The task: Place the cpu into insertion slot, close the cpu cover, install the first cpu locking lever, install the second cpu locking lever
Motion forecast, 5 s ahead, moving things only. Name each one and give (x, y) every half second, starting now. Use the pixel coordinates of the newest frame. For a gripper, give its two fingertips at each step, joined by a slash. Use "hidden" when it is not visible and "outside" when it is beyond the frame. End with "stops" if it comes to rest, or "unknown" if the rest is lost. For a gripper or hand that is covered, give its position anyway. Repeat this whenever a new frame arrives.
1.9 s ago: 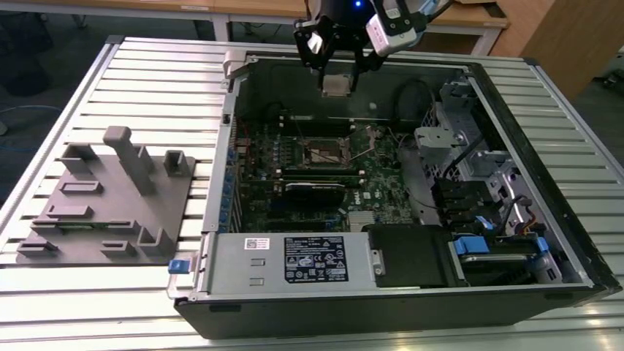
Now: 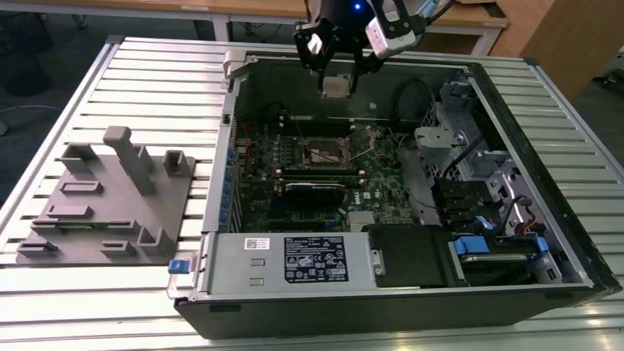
silver CPU chip: (335, 88) (335, 88) (335, 88) (335, 89) (335, 90) (335, 92) (335, 94) (335, 96) (334, 98) stops
gripper: (349, 96)/(322, 95) (349, 96)/(322, 95) (349, 97)/(322, 96) (348, 98)/(322, 97) (348, 99)/(322, 98) (348, 100)/(322, 99) (348, 100)/(322, 99) (347, 106)/(321, 105) stops

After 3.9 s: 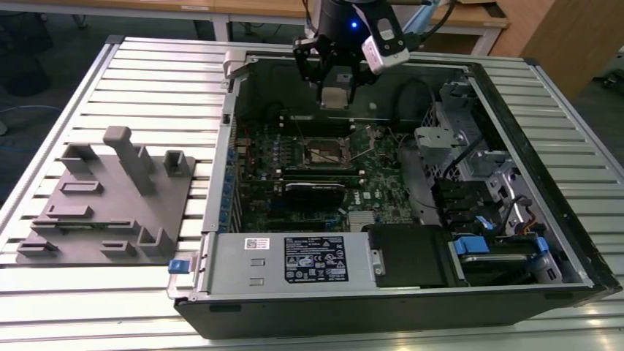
silver CPU chip: (334, 98) (334, 99) (334, 101) (333, 103) (333, 105) (332, 105) (332, 105) (332, 106) (332, 107) stops

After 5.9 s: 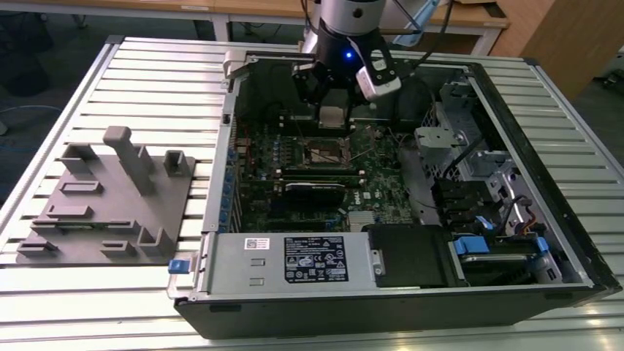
silver CPU chip: (331, 117) (331, 122) (331, 126) (331, 128) stops
gripper: (344, 124)/(319, 123) (344, 128)/(319, 128) (343, 133)/(318, 132) stops

